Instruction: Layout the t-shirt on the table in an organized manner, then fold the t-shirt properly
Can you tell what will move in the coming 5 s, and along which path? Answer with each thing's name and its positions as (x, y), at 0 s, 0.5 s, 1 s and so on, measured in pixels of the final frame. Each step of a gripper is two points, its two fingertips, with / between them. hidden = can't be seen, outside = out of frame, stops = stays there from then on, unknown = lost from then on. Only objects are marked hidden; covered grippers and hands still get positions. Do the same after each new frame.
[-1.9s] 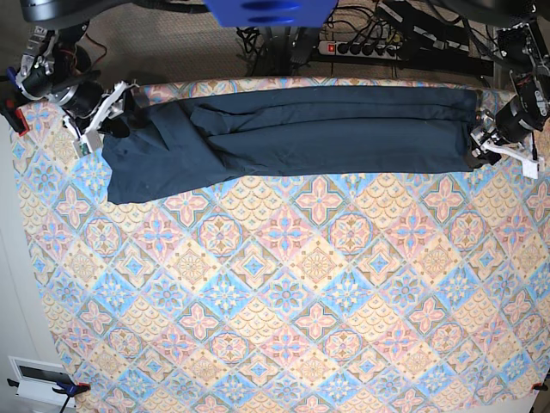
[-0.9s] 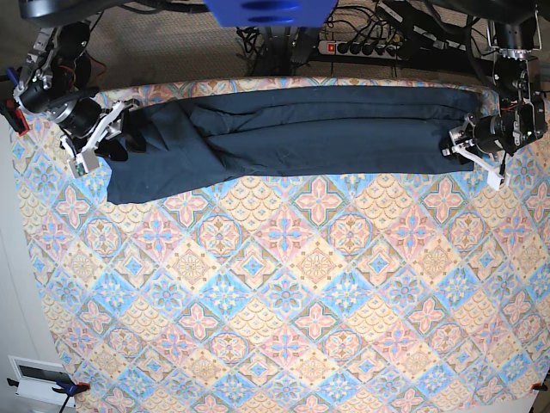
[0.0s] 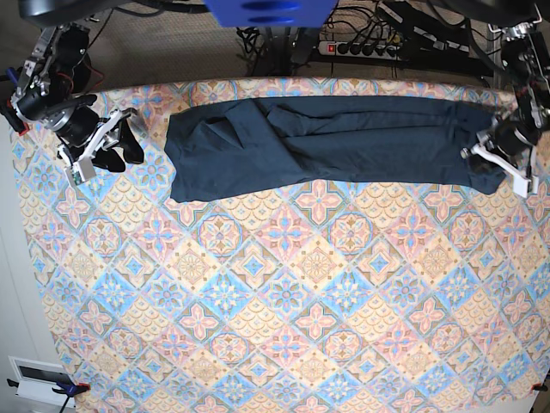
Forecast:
dark blue t-shirt: (325, 145) (315, 144) (305, 144) (299, 144) (299, 144) (300, 143) (301, 143) (302, 143) (302, 143) (305, 142) (311, 141)
robot's left gripper: (478, 163)/(475, 164) (424, 149)/(422, 150) (401, 152)/(398, 153) (403, 150)/(392, 152) (433, 161)/(421, 166) (377, 132)/(362, 133) (385, 146)/(371, 148) (434, 160)/(421, 165) stops
robot's right gripper: (142, 151)/(127, 158) (142, 151)/(126, 158) (141, 150)/(126, 157) (141, 150)/(126, 157) (141, 151)/(125, 158) (141, 151)/(125, 158) (141, 145)/(125, 153) (176, 160)/(159, 171) (184, 149)/(162, 159) (203, 140)/(183, 148) (231, 129)/(219, 136)

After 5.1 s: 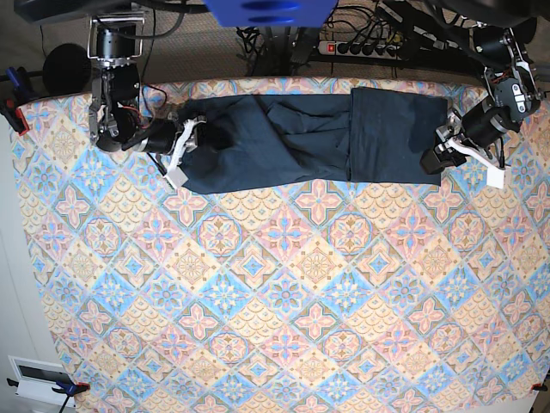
dark blue t-shirt: (313, 140) (253, 167) (247, 170) (279, 167) (301, 168) (307, 169) (307, 169) (307, 168) (304, 170) (302, 173) (301, 176)
robot's left gripper: (435, 159)/(422, 164) (437, 164)/(425, 169) (447, 165)/(435, 171) (445, 163)/(433, 169) (445, 163)/(433, 169) (446, 164)/(433, 170) (446, 165)/(433, 171) (383, 147)/(382, 147) (341, 128)/(340, 128) (340, 145)/(340, 145) (369, 189)/(369, 189)
robot's right gripper: (221, 133)/(214, 136) (152, 176)/(150, 177) (149, 177)/(147, 179) (256, 166)/(254, 169) (317, 184)/(315, 187) (325, 136)/(321, 154) (324, 168)/(318, 188) (264, 213)/(260, 217) (277, 246)/(276, 246) (282, 220)/(282, 220) (214, 211)/(214, 211)

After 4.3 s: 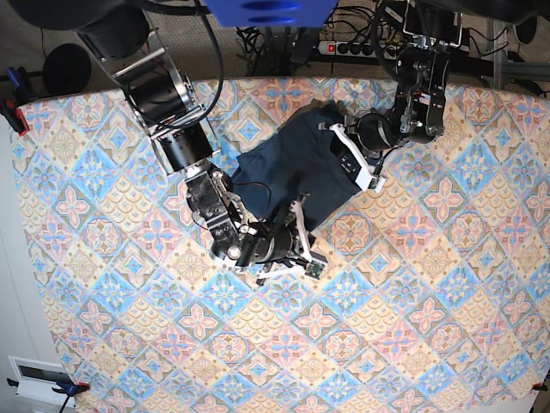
dark blue t-shirt: (302, 171) (301, 175) (300, 178) (299, 182) (299, 182) (298, 182) (296, 182) (298, 182) (302, 184) (305, 185) (306, 190)
robot's left gripper: (337, 139)/(336, 139) (365, 170)/(364, 170) (369, 212)/(369, 212) (362, 152)/(362, 152) (375, 148)/(375, 148) (382, 182)/(381, 182) (359, 204)/(359, 204) (379, 160)/(379, 160) (345, 149)/(345, 149) (355, 182)/(354, 182) (353, 222)/(353, 222)
robot's right gripper: (300, 233)/(300, 233) (262, 224)/(262, 224) (207, 203)/(207, 203) (216, 235)/(216, 235) (262, 223)/(262, 223) (219, 204)/(219, 204) (206, 181)/(206, 181) (202, 228)/(202, 228) (240, 219)/(240, 219) (233, 195)/(233, 195) (234, 170)/(234, 170)

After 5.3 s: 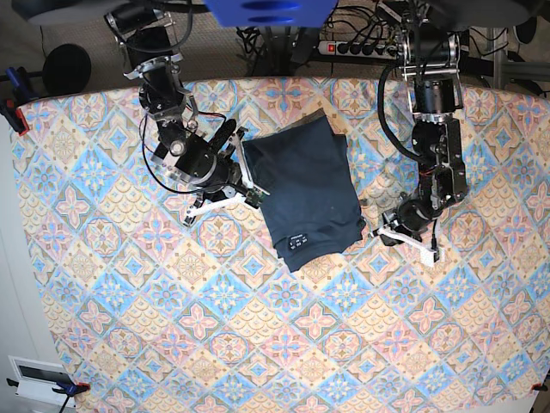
dark blue t-shirt: (307, 190) (307, 190) (307, 190) (308, 190) (308, 190) (244, 207) (174, 222) (168, 220) (162, 218) (156, 217) (156, 217)
robot's left gripper: (379, 237)/(379, 237) (414, 216)/(414, 216) (419, 184)/(419, 184) (428, 171)/(428, 171) (429, 173)/(429, 173) (429, 174)/(429, 174) (429, 174)/(429, 174) (429, 174)/(429, 174) (428, 181)/(428, 181) (428, 182)/(428, 182) (434, 178)/(434, 178)
robot's right gripper: (229, 187)/(229, 187) (282, 178)/(281, 179) (319, 180)/(319, 180) (327, 179)/(327, 179) (322, 180)/(322, 180) (257, 196)/(257, 196) (185, 215)/(185, 215) (160, 234)/(160, 234) (168, 171)/(168, 172) (179, 168)/(179, 168) (186, 158)/(186, 158)

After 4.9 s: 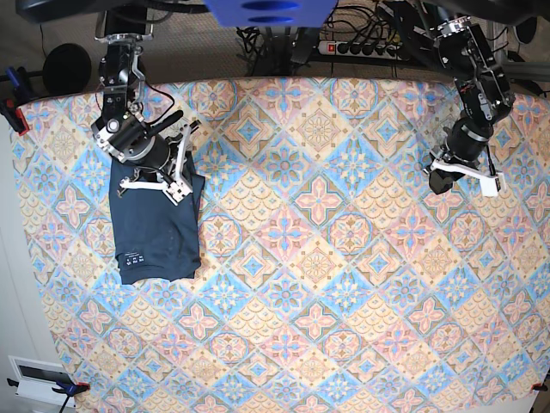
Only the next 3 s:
robot's left gripper: (433, 186)/(433, 186) (447, 126)/(447, 126) (461, 37)/(461, 37) (439, 10)/(439, 10) (394, 2)/(394, 2) (375, 12)/(375, 12) (357, 20)/(357, 20)
robot's right gripper: (179, 170)/(179, 170) (147, 139)/(147, 139) (115, 46)/(115, 46) outside outside (189, 4)/(188, 4) (208, 11)/(208, 11)

